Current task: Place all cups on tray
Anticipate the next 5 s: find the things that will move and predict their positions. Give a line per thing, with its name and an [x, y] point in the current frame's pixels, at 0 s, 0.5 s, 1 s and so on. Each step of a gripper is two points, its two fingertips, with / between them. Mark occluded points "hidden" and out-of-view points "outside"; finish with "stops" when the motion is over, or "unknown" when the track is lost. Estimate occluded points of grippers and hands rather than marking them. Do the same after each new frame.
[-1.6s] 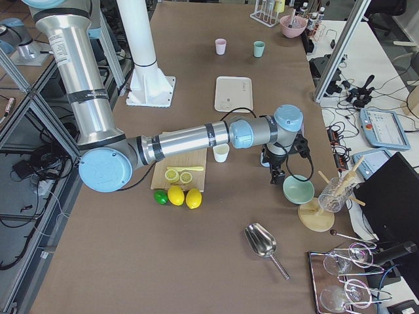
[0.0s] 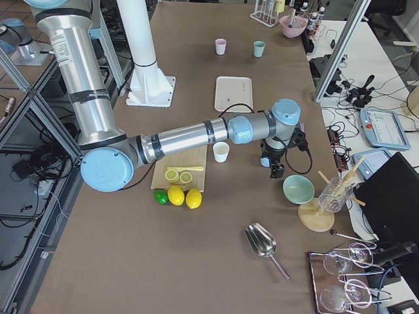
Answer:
white cup: [221, 152] [221, 152] [221, 152] [221, 152] [221, 152] [221, 153] [223, 147] [229, 129] [234, 112] [232, 103] [230, 98]
robot's left gripper: outside outside outside/[244, 1] [245, 0]/[244, 6] [242, 8]/[242, 13] [242, 8]/[242, 14] [242, 10]/[241, 15] [234, 18]/[234, 22] [223, 25]/[222, 30] [220, 32]/[219, 37] [220, 39]/[220, 40]
robot's right gripper: [263, 157]/[272, 176] [255, 153]/[264, 170] [252, 153]/[261, 170] [242, 142]/[249, 159] [229, 144]/[234, 159] [223, 151]/[227, 164] [224, 154]/[227, 162] [229, 146]/[229, 146] [238, 114]/[239, 115] [235, 99]/[235, 100] [230, 101]/[230, 101]

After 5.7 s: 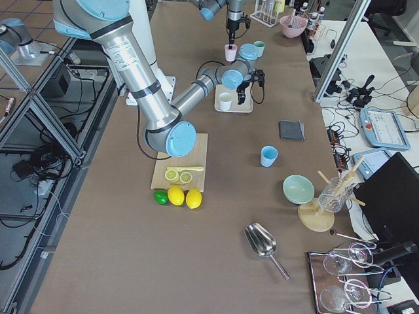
pink cup: [230, 52] [230, 63] [230, 74] [229, 77] [229, 77] [229, 77] [229, 77] hidden hidden hidden hidden
blue cup: [268, 156] [268, 156] [268, 156] [268, 156] [267, 148] [267, 133] [262, 119] [247, 104] [242, 100] [241, 101] hidden
green cup: [259, 49] [259, 49] [259, 49] [259, 49] [259, 49] [259, 49] [259, 49] [259, 49] [260, 51] [261, 53] [252, 65]
robot's left gripper: [230, 46]/[230, 46] [231, 62]/[231, 62] [229, 69]/[229, 69] [229, 67]/[230, 71] [240, 49]/[241, 57] [255, 26]/[255, 34] [262, 26]/[262, 33] [258, 36]/[258, 42] [259, 43]/[260, 44] [259, 48]/[259, 48] [246, 65]/[246, 65]
robot's right gripper: [238, 93]/[239, 103] [260, 110]/[263, 125] [271, 136]/[275, 151] [269, 151]/[272, 164] [265, 158]/[267, 166] [269, 141]/[269, 142] [259, 112]/[259, 113] [245, 103]/[245, 103] [240, 102]/[240, 102] [244, 97]/[244, 105] [257, 100]/[258, 114]

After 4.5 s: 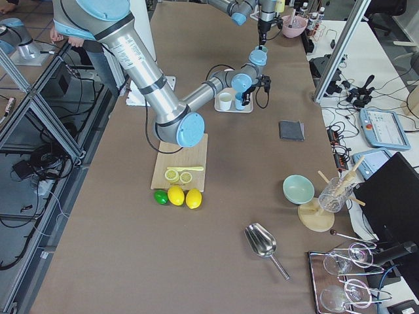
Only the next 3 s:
green cup: [261, 53] [251, 66] [242, 78] stops
robot's left gripper: [258, 49]/[258, 49] [246, 66]/[246, 66] [242, 69]/[242, 72] [250, 51]/[251, 58] [257, 21]/[256, 29] outside/[253, 6] outside/[245, 5]
robot's right gripper: [245, 97]/[245, 105] [257, 101]/[258, 115] [262, 117]/[264, 133] [267, 125]/[269, 142] [273, 141]/[277, 158] [275, 160]/[282, 178] [273, 167]/[279, 186]

